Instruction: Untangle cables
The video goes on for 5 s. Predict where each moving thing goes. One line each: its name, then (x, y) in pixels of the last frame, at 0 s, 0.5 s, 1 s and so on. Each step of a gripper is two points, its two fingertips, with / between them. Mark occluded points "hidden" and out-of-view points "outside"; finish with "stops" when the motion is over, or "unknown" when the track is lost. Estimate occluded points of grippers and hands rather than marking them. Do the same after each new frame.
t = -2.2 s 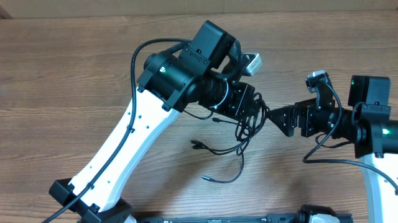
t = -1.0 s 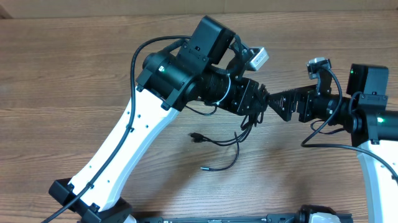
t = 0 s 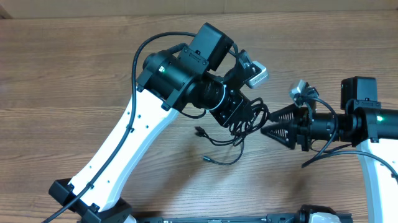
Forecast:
black cable with silver plugs: (241, 129) (241, 131) (227, 130) (238, 132) (241, 133) (241, 134) (246, 137) (251, 140) (245, 137) (239, 134) (237, 134)
short black cable: (241, 123) (240, 125) (223, 119) (237, 122) (242, 122) (243, 124) (248, 128) (254, 132) (248, 128) (242, 125) (246, 119)
long black USB cable: (237, 125) (236, 127) (219, 121) (234, 125) (237, 124) (236, 126) (242, 130) (250, 135) (245, 130) (240, 125) (240, 121)
robot's left gripper: (252, 117)/(252, 117) (252, 114)/(253, 114) (225, 99)/(225, 99) (244, 105)/(244, 105) (257, 110)/(257, 110) (264, 117)/(264, 117) (265, 122)/(265, 122) (257, 125)/(257, 125) (248, 121)/(248, 121) (237, 109)/(237, 109) (231, 97)/(231, 97)
robot's right gripper: (262, 130)/(268, 118) (265, 125)/(265, 125) (263, 125)/(263, 125) (268, 116)/(280, 109) (270, 113)/(284, 107) (268, 105)/(282, 98) (265, 100)/(277, 94) (265, 105)/(277, 101) (262, 124)/(265, 115) (263, 121)/(263, 121) (262, 125)/(262, 124)

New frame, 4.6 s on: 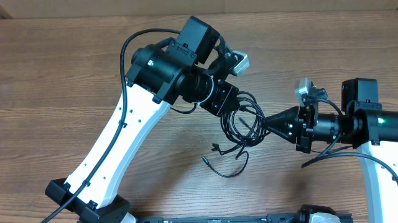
black cable with silver plugs: (238, 133) (237, 134) (237, 140) (225, 130) (234, 133) (242, 132) (244, 125) (245, 123) (249, 124) (254, 125) (258, 129)
short black cable: (241, 124) (247, 118) (239, 125) (230, 118) (243, 119) (251, 119) (254, 112) (255, 109) (259, 110) (264, 111) (267, 116)
long black USB cable: (240, 124) (239, 120) (237, 127) (225, 122) (236, 125) (244, 124) (247, 117) (248, 115) (251, 115) (256, 115) (258, 120)
robot's left gripper: (237, 106)/(237, 106) (233, 100)/(234, 100) (239, 111)/(239, 111) (226, 113)/(226, 113) (231, 107)/(231, 108) (244, 114)/(244, 114) (246, 108)/(246, 109) (249, 104)/(249, 104) (249, 104)/(249, 104) (255, 104)/(256, 105) (262, 106)/(263, 107)
robot's right gripper: (262, 123)/(262, 123) (262, 125)/(262, 125) (268, 119)/(291, 117) (264, 118)/(284, 118) (285, 119)/(312, 123) (273, 133)/(299, 124) (283, 112)/(311, 102) (274, 127)/(296, 115) (275, 131)/(302, 117) (271, 130)/(294, 111) (278, 123)/(278, 122)

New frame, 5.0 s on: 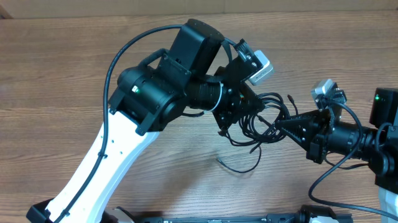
black cable with silver plugs: (258, 129) (272, 129) (264, 128) (263, 129) (263, 117) (271, 107) (259, 93) (225, 108) (221, 125) (221, 129) (221, 129)
short black cable: (267, 116) (275, 113) (268, 115) (267, 118) (266, 104) (273, 97) (251, 86) (208, 105) (217, 118) (221, 121) (221, 121)
long black USB cable: (258, 120) (268, 117) (262, 118) (260, 122) (260, 104) (270, 98) (252, 88) (212, 84) (210, 119) (212, 128) (212, 128)
robot's left gripper: (262, 106)/(263, 107) (219, 96)/(247, 115) (238, 91)/(254, 125) (253, 105)/(255, 110) (249, 88)/(249, 89) (276, 99)/(276, 99) (241, 85)/(241, 85) (198, 76)/(198, 76) (159, 76)/(195, 83) (120, 83)/(161, 83) (121, 94)/(157, 91)
robot's right gripper: (278, 123)/(278, 122) (284, 108)/(284, 108) (276, 110)/(276, 110) (273, 117)/(273, 117) (274, 114)/(297, 109) (285, 88)/(314, 93) (292, 95)/(321, 106) (291, 98)/(319, 110) (287, 96)/(314, 109) (250, 94)/(283, 104) (232, 100)/(262, 111)

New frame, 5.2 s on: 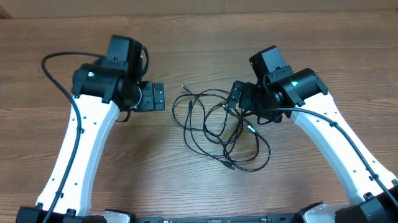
short black cable: (221, 121) (221, 121) (226, 115) (256, 83) (316, 74) (392, 142) (390, 155) (389, 160) stops
robot's right gripper: (231, 101)/(261, 111) (216, 106)/(245, 114) (232, 116)/(232, 116) (276, 42)/(276, 42) outside outside outside outside (396, 99)/outside (286, 79)/(315, 91) (228, 103)/(253, 105)

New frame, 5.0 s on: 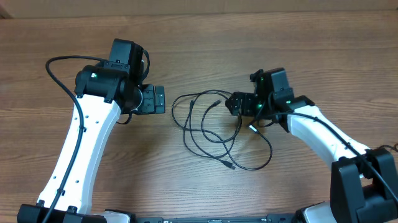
black cable with silver plugs: (221, 129) (221, 129) (222, 129) (225, 130) (239, 127) (254, 124) stops
long black USB cable: (212, 128) (212, 128) (213, 128) (226, 123) (285, 100) (345, 76) (365, 94) (372, 109) (376, 115) stops
robot's right gripper: (228, 103)/(253, 105) (227, 110)/(241, 111) (241, 103)/(241, 103) (248, 68)/(248, 68) (288, 4)/(288, 4) outside outside outside outside (349, 68)/(369, 93) (244, 68)/(268, 79)

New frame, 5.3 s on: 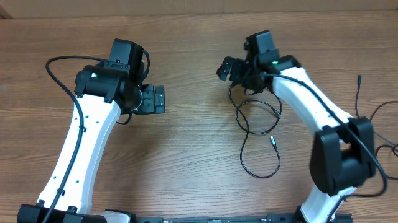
black cable with silver plugs: (257, 124) (257, 124) (251, 119) (244, 81) (322, 73) (374, 66) (379, 70) (379, 80) (379, 84) stops
robot's right gripper: (220, 72)/(245, 81) (219, 90)/(236, 96) (222, 113)/(222, 113) (244, 8)/(244, 8) outside outside outside (396, 52)/outside (297, 26)/(323, 44) (231, 50)/(263, 54) (231, 50)/(264, 54)

